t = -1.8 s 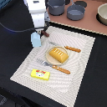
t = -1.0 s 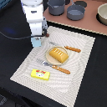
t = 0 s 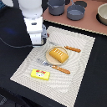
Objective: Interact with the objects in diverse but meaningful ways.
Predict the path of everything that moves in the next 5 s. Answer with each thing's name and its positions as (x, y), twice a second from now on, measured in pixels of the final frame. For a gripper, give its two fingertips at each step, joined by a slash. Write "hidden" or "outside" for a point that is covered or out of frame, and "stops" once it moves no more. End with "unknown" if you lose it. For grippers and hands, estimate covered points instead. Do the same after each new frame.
light blue toy milk carton: (36, 39) (37, 34) (45, 27) (56, 23) (61, 25) (65, 31) (64, 34) stops
gripper: (38, 40)/(37, 37) (39, 34)/(39, 30) (47, 25)/(46, 22) (59, 21)/(58, 18) (66, 24)/(65, 21) (66, 31)/(66, 27) (64, 33)/(64, 30) (66, 29)/(65, 25) (60, 22)/(60, 18) (49, 24)/(50, 21) (43, 27)/(45, 25)

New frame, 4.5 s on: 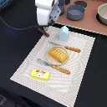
brown toy sausage: (43, 32) (43, 32) (43, 32) (43, 32) (43, 32) (44, 32) (44, 33) (45, 26) (44, 24) (38, 32) (30, 42)
gripper: (49, 24)/(50, 21) (43, 27)/(45, 25) (41, 28)/(45, 26) (42, 30)/(46, 28) (42, 31)/(46, 29) (42, 33)/(46, 32) (43, 33)/(47, 31) (45, 26)/(49, 24) (42, 24)/(47, 22) (35, 33)/(40, 31) (27, 44)/(33, 42)

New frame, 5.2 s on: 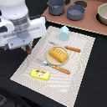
brown toy sausage: (27, 46) (26, 58) (28, 68) (28, 71) (28, 71) (28, 71) (28, 71) (28, 71) hidden hidden hidden
yellow butter box: (40, 75) (40, 75) (41, 74) (44, 74) (46, 75) (46, 75) (46, 75) (46, 75) hidden hidden hidden
gripper: (25, 48)/(30, 47) (24, 59)/(30, 57) (25, 70)/(31, 69) (24, 72)/(30, 70) (25, 64)/(32, 62) (34, 59)/(40, 57) (37, 60)/(41, 55) (40, 64)/(43, 60) (46, 72)/(49, 67) (49, 77)/(51, 71) (49, 79)/(51, 74)

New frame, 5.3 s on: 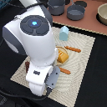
yellow butter box: hidden hidden hidden (63, 48) (61, 32) (55, 29) (50, 30) (48, 31) (47, 30) (47, 29) (47, 30)
gripper: (48, 81)/(50, 75) (51, 81)/(53, 75) (64, 72)/(63, 66) (73, 48)/(71, 42) (72, 30)/(69, 25) (63, 30)/(60, 25) (57, 32)/(55, 28) (53, 31)/(51, 27) (51, 28)/(49, 25) (52, 29)/(50, 26) (53, 31)/(52, 28)

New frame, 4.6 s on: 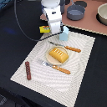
yellow butter box: (47, 29) (47, 31) (48, 32) stops
gripper: (52, 30)/(51, 27) (53, 32)/(52, 29) (53, 32)/(53, 28) (57, 22)/(57, 19) (53, 21)/(54, 18) (49, 31)/(49, 27) (42, 42)/(44, 38) (35, 53)/(38, 49) (29, 62)/(33, 59) (24, 71)/(30, 68) (25, 75)/(30, 72)

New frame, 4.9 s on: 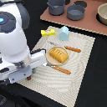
brown toy sausage: (28, 71) (29, 70) (33, 66) (42, 52) hidden hidden hidden hidden hidden hidden hidden
gripper: (24, 75)/(30, 72) (26, 75)/(31, 73) (32, 72)/(37, 69) (43, 51)/(47, 47) (53, 20)/(56, 16) outside outside outside outside outside outside

